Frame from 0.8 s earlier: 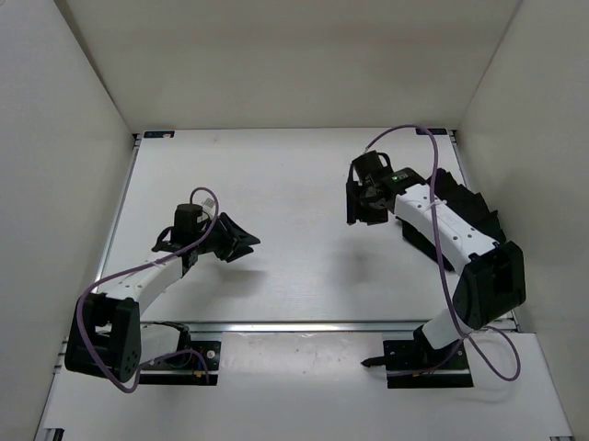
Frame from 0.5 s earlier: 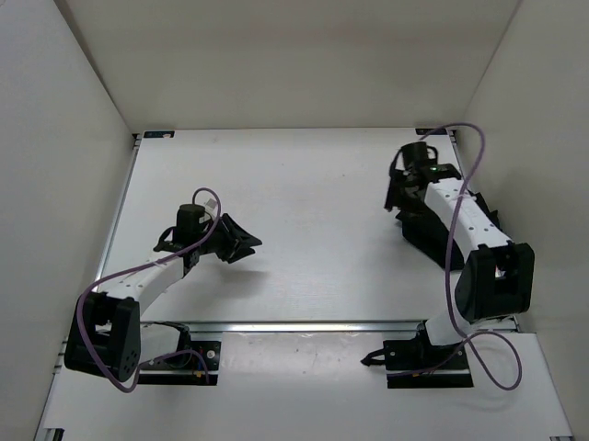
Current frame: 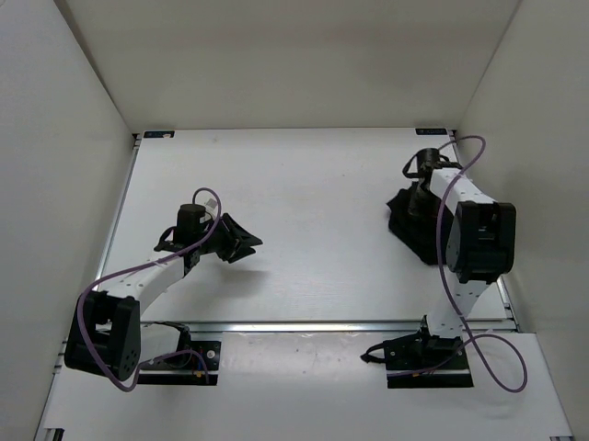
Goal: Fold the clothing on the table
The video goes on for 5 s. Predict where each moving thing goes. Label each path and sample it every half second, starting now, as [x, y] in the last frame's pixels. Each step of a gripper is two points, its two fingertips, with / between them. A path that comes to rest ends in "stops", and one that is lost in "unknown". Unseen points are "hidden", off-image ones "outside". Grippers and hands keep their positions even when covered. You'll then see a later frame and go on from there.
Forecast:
black pleated skirt: [436, 223] [342, 177] [324, 219] [326, 252] [319, 237] [311, 220] [311, 220] [306, 224] [299, 228] [298, 225] [302, 240]
left gripper: [263, 242]/[256, 252] [246, 222]/[241, 231] [265, 236]/[246, 246] [276, 263]/[255, 274] [268, 247]/[251, 259] [265, 252]/[251, 266] [272, 273]/[262, 280] [267, 278]/[260, 282] [257, 284]/[252, 288] [254, 275]/[249, 280] [255, 284]/[250, 288]
right gripper: [411, 213]/[422, 216] [381, 187]/[386, 195] [384, 217]/[395, 226] [381, 257]/[395, 264] [367, 249]/[381, 254] [373, 245]/[383, 255] [373, 267]/[378, 275] [368, 271]/[371, 277] [364, 270]/[367, 276] [364, 265]/[368, 270] [367, 284]/[372, 288]

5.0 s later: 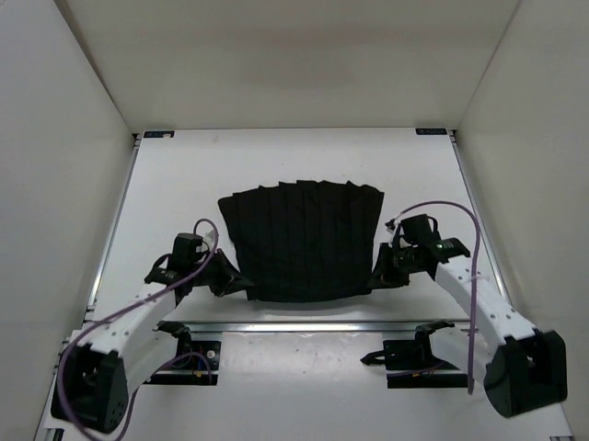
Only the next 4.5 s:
black pleated skirt: [302, 240] [307, 227] [310, 218] [309, 217] [308, 217] [293, 217] [289, 216] [300, 213] [316, 211] [325, 209]
left gripper: [255, 284]/[250, 288] [254, 243]/[247, 253] [252, 222]/[243, 235] [260, 233]/[252, 242] [268, 243]/[261, 249] [266, 245]/[259, 251] [252, 230]/[246, 237] [243, 222]/[238, 230] [236, 219]/[232, 228] [233, 218]/[228, 227]
right gripper: [367, 284]/[372, 289] [375, 241]/[384, 249] [382, 225]/[396, 236] [371, 213]/[383, 221] [360, 199]/[369, 204] [288, 214]/[297, 220] [263, 228]/[274, 236] [269, 226]/[280, 232] [279, 221]/[292, 224] [285, 219]/[298, 219]

